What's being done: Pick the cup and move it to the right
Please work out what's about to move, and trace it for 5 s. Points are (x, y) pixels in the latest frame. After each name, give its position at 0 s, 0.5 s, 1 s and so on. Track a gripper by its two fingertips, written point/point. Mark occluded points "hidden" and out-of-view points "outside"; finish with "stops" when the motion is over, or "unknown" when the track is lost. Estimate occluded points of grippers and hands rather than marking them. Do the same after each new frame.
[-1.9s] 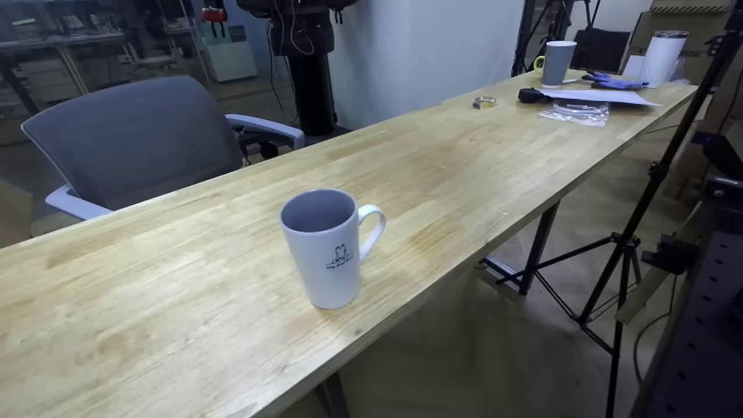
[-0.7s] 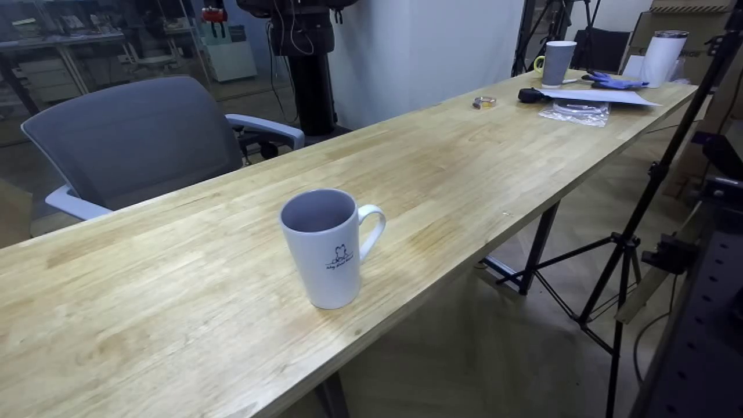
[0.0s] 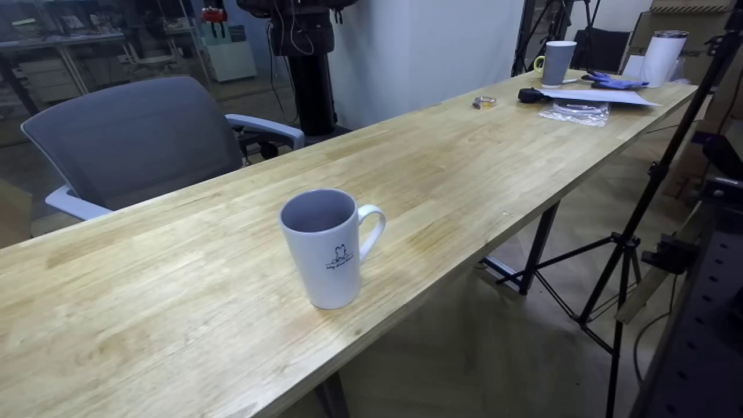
black two-finger gripper: outside outside outside outside outside (209, 21)/(290, 0) (238, 112)/(317, 74) (258, 182)/(328, 130) (275, 232)/(334, 171) (290, 256)/(336, 195) (298, 265)/(336, 204)

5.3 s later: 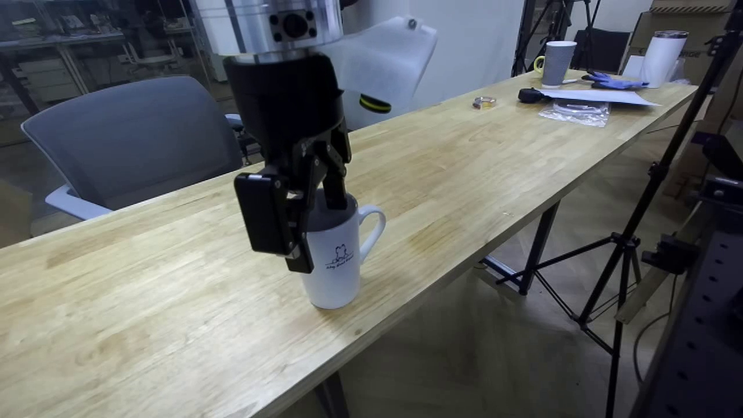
white mug with cartoon logo: (327, 247) (327, 247) (330, 248) (346, 245) (363, 238) (368, 238) (377, 232) (380, 217) (374, 197) (377, 177) (373, 169)
black two-finger gripper: (302, 271)/(337, 209) (301, 279)/(334, 217) (313, 300)/(342, 235) (333, 293)/(348, 246) (345, 268)/(352, 247) (350, 265)/(355, 245) (359, 254)/(366, 238) (362, 235)/(369, 221) (355, 211)/(363, 199) (359, 188)/(366, 178) (356, 178)/(363, 169)

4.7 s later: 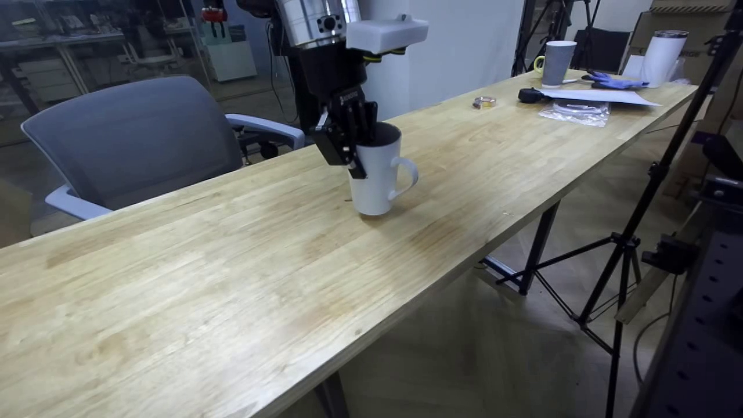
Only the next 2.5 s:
white mug with cartoon logo: (377, 168) (369, 170) (364, 171) stops
black two-finger gripper: (360, 178)/(367, 168) (353, 178)/(360, 169) (347, 178)/(357, 167) (343, 177)/(365, 158) (324, 164)/(353, 140) (311, 134)/(345, 111)

